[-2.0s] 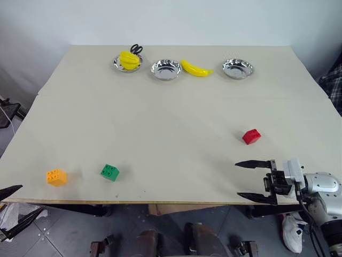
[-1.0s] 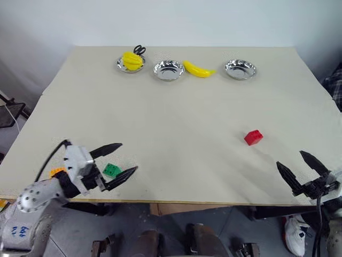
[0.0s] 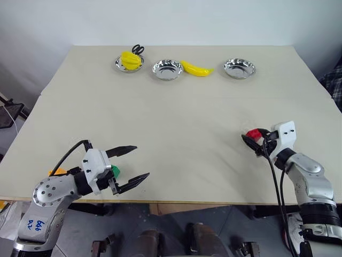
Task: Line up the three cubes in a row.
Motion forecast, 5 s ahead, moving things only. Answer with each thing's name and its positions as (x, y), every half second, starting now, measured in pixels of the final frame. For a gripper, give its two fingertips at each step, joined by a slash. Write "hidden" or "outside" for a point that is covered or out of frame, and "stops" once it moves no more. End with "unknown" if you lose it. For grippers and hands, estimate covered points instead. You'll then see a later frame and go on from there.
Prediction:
red toy block: (253, 136) (239, 145) (216, 149) (216, 153) (215, 154) (217, 154) (217, 154) (219, 154) stops
green toy block: (111, 172) (109, 173) (111, 172) (111, 172) (109, 173) (111, 172) (111, 172) (112, 172) (125, 159) (153, 139) (185, 149)
orange toy block: (58, 177) (56, 178) (57, 177) (57, 177) hidden (59, 176) (58, 177) (58, 176) (62, 173) stops
left gripper: (137, 147)/(150, 173) (138, 149)/(149, 177) (138, 151)/(147, 179) (134, 152)/(144, 179) (118, 147)/(131, 173) outside outside (105, 170)/(123, 177) (118, 160)/(129, 168) (147, 135)/(152, 149) (182, 145)/(182, 155)
right gripper: (256, 129)/(242, 135) (233, 137)/(231, 147) (208, 143)/(209, 154) (208, 148)/(210, 158) (209, 136)/(213, 160) (213, 143)/(219, 170) (220, 144)/(226, 172) (225, 148)/(231, 176) (234, 152)/(238, 180) (251, 157)/(251, 184) (265, 171)/(261, 200)

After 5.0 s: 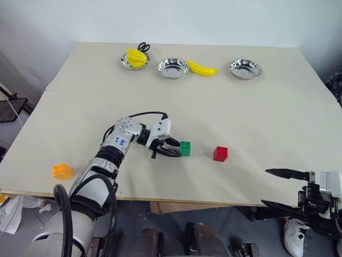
orange toy block: (63, 171) (63, 171) (63, 171) (61, 173) (61, 173) (61, 173) (60, 173) (61, 170) (91, 155) (138, 140) (151, 143)
left gripper: (182, 145)/(182, 155) (182, 146)/(182, 158) (173, 138)/(173, 157) (123, 126)/(132, 152) (25, 162)/(53, 173) (7, 214)/(26, 208) (36, 179)/(64, 176) (51, 170)/(72, 165) (85, 154)/(96, 157) (135, 133)/(139, 146) (149, 136)/(151, 148)
right gripper: (265, 171)/(261, 200) (263, 170)/(259, 199) (254, 167)/(250, 196) (230, 155)/(230, 184) (209, 147)/(214, 177) (208, 144)/(213, 173) (208, 148)/(213, 178) (206, 151)/(212, 181) (221, 154)/(221, 182) (243, 157)/(237, 183) (246, 159)/(237, 185)

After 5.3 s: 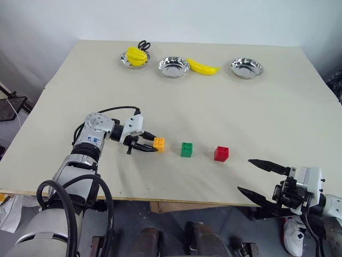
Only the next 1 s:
left gripper: (157, 138)/(158, 150) (153, 135)/(152, 151) (133, 132)/(134, 153)

